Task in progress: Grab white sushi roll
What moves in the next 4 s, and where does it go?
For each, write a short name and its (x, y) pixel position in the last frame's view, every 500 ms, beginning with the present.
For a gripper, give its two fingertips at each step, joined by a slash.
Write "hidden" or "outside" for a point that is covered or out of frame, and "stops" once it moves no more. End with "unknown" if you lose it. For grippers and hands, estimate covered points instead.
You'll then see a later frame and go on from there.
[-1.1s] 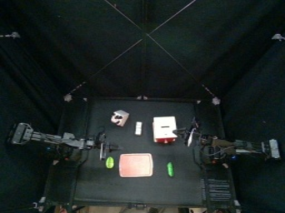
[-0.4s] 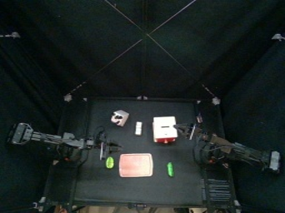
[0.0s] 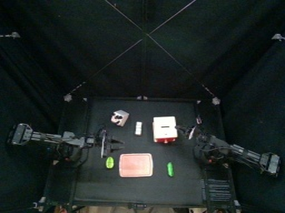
robot's left gripper: (122, 140)/(122, 149) (130, 135)/(130, 143) (134, 134)/(137, 141) (138, 129)/(144, 135) (141, 129)/(147, 134) (139, 127)/(146, 132) (138, 126)/(146, 130) stops
robot's right gripper: (176, 128)/(176, 127) (176, 126)/(177, 125) (174, 132)/(174, 130) (175, 137)/(175, 135) stops

